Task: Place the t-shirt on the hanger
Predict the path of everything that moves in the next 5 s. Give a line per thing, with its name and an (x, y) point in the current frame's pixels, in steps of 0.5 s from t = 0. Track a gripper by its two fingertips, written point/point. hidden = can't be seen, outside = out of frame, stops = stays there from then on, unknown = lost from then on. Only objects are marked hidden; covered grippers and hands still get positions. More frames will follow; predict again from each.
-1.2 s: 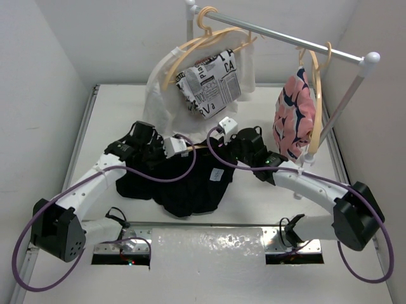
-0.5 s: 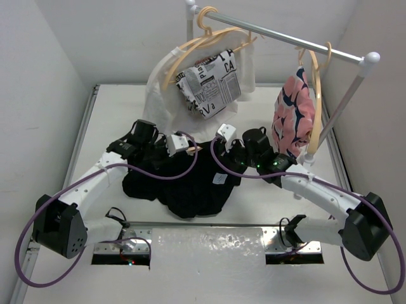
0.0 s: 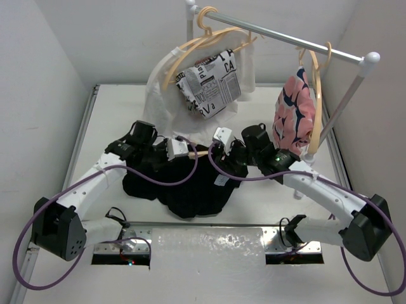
black t-shirt: (185, 179) (189, 182) (189, 182) (194, 181) (195, 179) (196, 177) (196, 175) (198, 176) (203, 181) stops
beige hanger: (186, 156) (190, 161) (192, 161) (204, 157) (208, 153) (208, 151) (207, 149) (206, 152) (207, 158) (205, 156) (202, 154)
robot's left gripper: (175, 161)/(175, 164) (178, 162)/(177, 165) (178, 161)/(177, 164) (164, 151)/(165, 159) (166, 150)/(169, 164) (164, 143)/(174, 154) (165, 144)/(166, 145) (156, 136)/(157, 137) (151, 142)/(157, 153) (159, 128)/(166, 154) (182, 136)/(184, 160)
robot's right gripper: (216, 168)/(223, 153) (207, 164)/(209, 149) (201, 166)/(201, 164) (215, 164)/(216, 162) (216, 162)/(217, 160) (215, 158)/(216, 157) (215, 159)/(216, 157) (219, 162)/(220, 160) (220, 167)/(220, 165) (216, 164)/(216, 162) (214, 164)/(214, 162)

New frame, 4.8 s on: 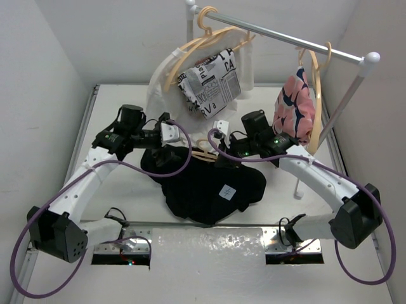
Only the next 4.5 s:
black t-shirt: (204, 183) (203, 184) (202, 175) (207, 148) (214, 117) (222, 96) (228, 96) (226, 98) stops
beige hanger: (203, 155) (201, 151) (199, 142) (206, 108) (215, 66) (223, 39) (231, 38) (232, 42) stops
robot's left gripper: (178, 133)/(181, 159) (185, 154)/(185, 157) (182, 152)/(182, 155) (177, 133)/(179, 136) (191, 82)/(194, 85) (199, 57)/(202, 59) (212, 59)/(215, 61) (206, 60)/(220, 74) (166, 65)/(191, 87) (111, 136)/(136, 145)
robot's right gripper: (215, 164)/(215, 162) (212, 159)/(213, 157) (211, 157)/(219, 137) (237, 129)/(262, 117) (239, 145)/(262, 135) (236, 149)/(259, 139) (236, 153)/(258, 143) (236, 154)/(257, 144) (235, 161)/(256, 151) (244, 171)/(266, 164)

